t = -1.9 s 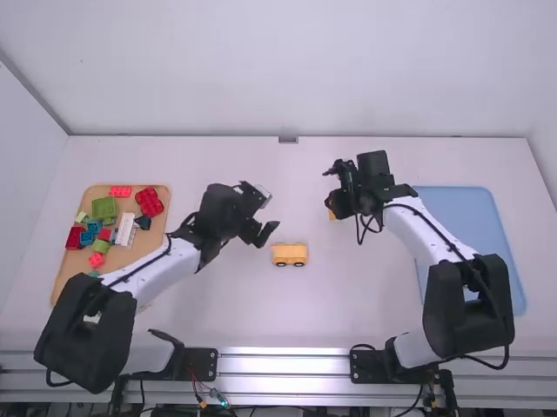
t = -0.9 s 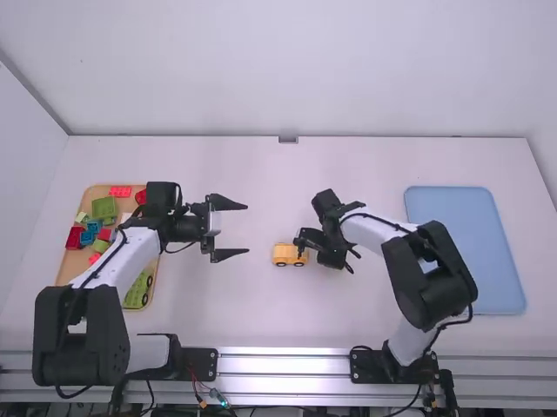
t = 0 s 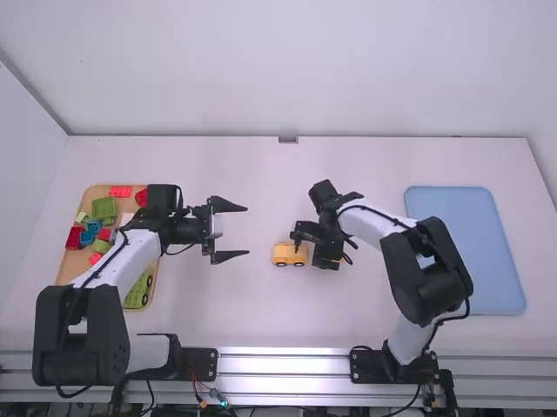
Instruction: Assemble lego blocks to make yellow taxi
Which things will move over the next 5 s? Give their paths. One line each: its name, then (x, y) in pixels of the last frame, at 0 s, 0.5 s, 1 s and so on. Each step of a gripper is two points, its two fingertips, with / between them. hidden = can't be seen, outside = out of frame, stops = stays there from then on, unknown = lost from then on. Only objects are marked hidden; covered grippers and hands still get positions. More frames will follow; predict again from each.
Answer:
yellow lego cab block: (332, 255) (332, 255) (332, 255) (332, 255) (331, 254) (331, 254) (330, 253) (328, 253) (326, 252) (313, 252) (300, 253)
robot's left gripper: (248, 210)/(249, 251) (266, 214)/(265, 252) (276, 225)/(274, 260) (277, 225)/(275, 260) (278, 225)/(275, 261) (278, 225)/(275, 261) (278, 225)/(275, 261) (277, 227)/(275, 262) (285, 235)/(284, 269) (288, 240)/(288, 272) (291, 247)/(291, 269)
robot's right gripper: (322, 266)/(326, 235) (334, 255)/(341, 223) (332, 266)/(336, 241) (333, 260)/(334, 248) (333, 258)/(334, 248) (329, 260)/(331, 250) (329, 261)/(331, 248) (330, 260)/(331, 252) (326, 257)/(326, 249) (317, 243)/(317, 233) (301, 257)/(301, 248)

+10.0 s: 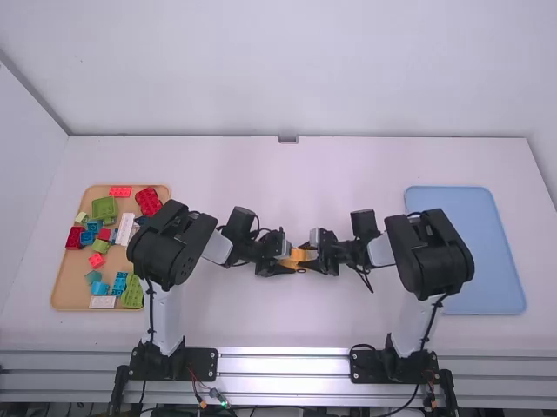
yellow wheeled lego car base: (292, 261) (292, 261) (292, 261) (291, 261) (322, 246) (374, 223) hidden hidden hidden (439, 248) (439, 248)
yellow lego cab block: (298, 255) (297, 256) (296, 256) (294, 256) (325, 242) (377, 219) hidden hidden hidden (446, 246) (446, 246)
robot's left gripper: (295, 253)/(294, 270) (295, 246)/(294, 277) (278, 247)/(283, 276) (239, 187)/(265, 208) (174, 189)/(213, 184) (165, 182)/(205, 176) (180, 192)/(218, 194) (187, 194)/(225, 200) (198, 195)/(235, 204) (193, 202)/(231, 212) (183, 244)/(210, 248)
robot's right gripper: (298, 263)/(299, 248) (303, 258)/(304, 224) (307, 271)/(317, 242) (289, 273)/(293, 242) (284, 265)/(286, 247) (350, 229)/(362, 215) (417, 221)/(437, 217) (424, 236)/(456, 239) (413, 215)/(449, 216) (371, 224)/(409, 214) (370, 257)/(397, 255)

